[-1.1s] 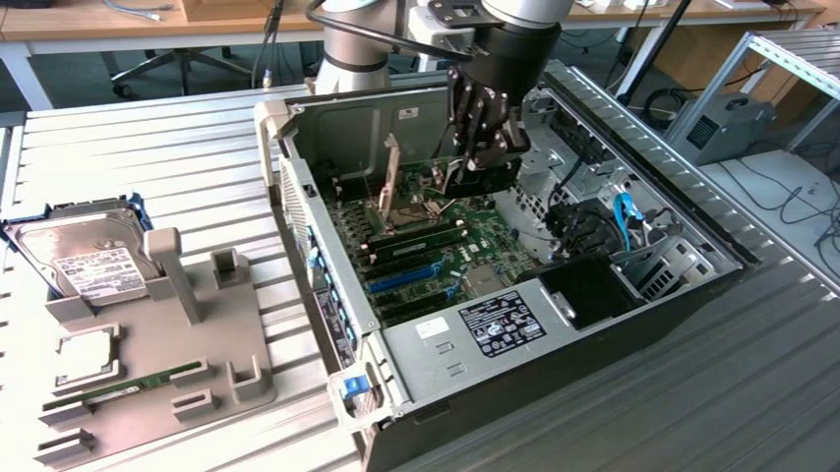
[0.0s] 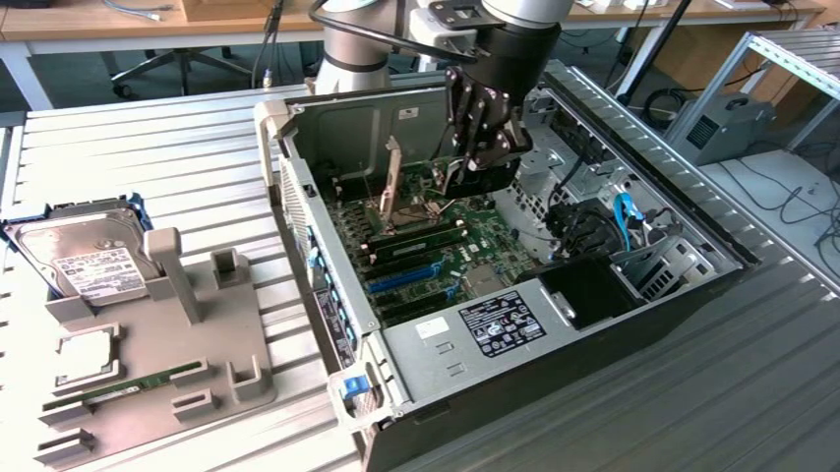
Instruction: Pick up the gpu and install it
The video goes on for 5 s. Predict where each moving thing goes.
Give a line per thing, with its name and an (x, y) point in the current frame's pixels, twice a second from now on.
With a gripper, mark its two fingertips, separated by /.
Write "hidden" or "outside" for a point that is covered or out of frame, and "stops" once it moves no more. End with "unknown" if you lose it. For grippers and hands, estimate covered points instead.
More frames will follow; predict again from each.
graphics card: (454, 177) (454, 178) (454, 179) (454, 182) (454, 184) (454, 186) (454, 189) (454, 192) (451, 202) (448, 214) (445, 224)
gripper: (460, 168)/(467, 178) (460, 168)/(467, 178) (460, 168)/(467, 178) (460, 169)/(467, 179) (461, 173)/(468, 183) (462, 176)/(469, 187) (462, 179)/(469, 189) (462, 181)/(469, 192) (460, 190)/(467, 200) (458, 202)/(465, 212) (456, 209)/(462, 220)

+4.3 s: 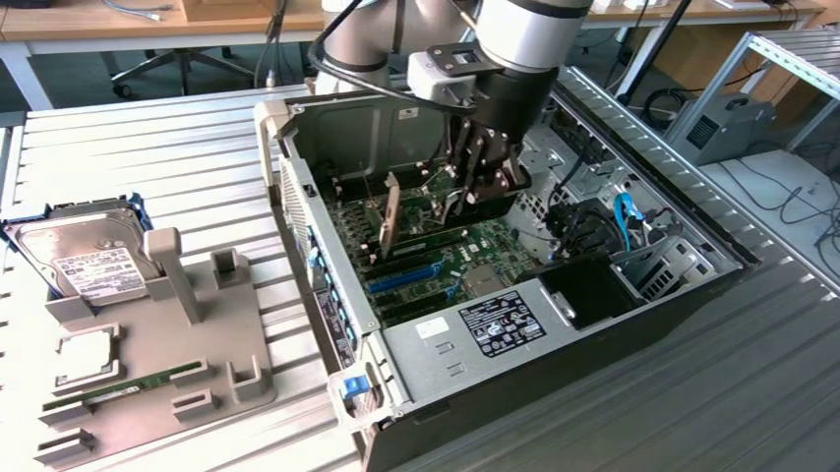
graphics card: (449, 210) (446, 220) (445, 226) (445, 227) stops
gripper: (459, 196)/(466, 207) (456, 206)/(463, 217) (454, 214)/(461, 224) (454, 215)/(461, 226) (454, 216)/(460, 227) stops

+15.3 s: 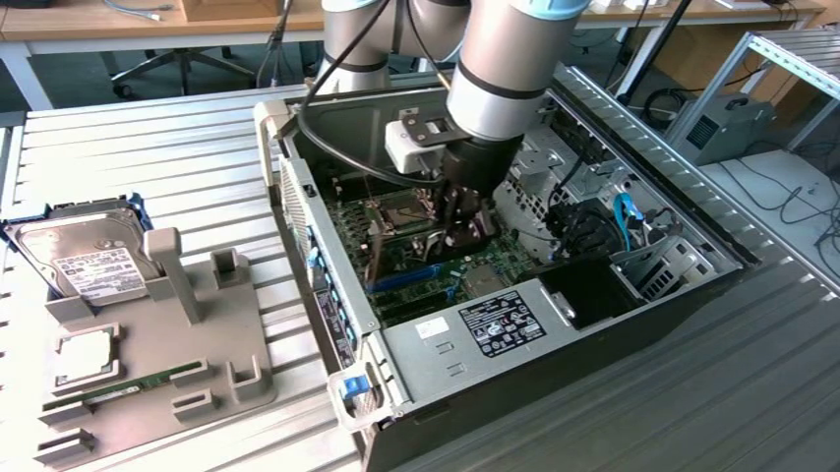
graphics card: (430, 249) (425, 250) (419, 251) (415, 253) (409, 255) (408, 256) (407, 257) (404, 257) (401, 259) stops
gripper: (440, 237)/(446, 248) (435, 239)/(441, 249) (430, 239)/(436, 249) (426, 240)/(431, 251) (419, 243)/(424, 254) (418, 247)/(424, 257) (417, 248)/(423, 259) (414, 247)/(419, 257) (407, 249)/(413, 260) (402, 251)/(408, 262) (401, 253)/(406, 264)

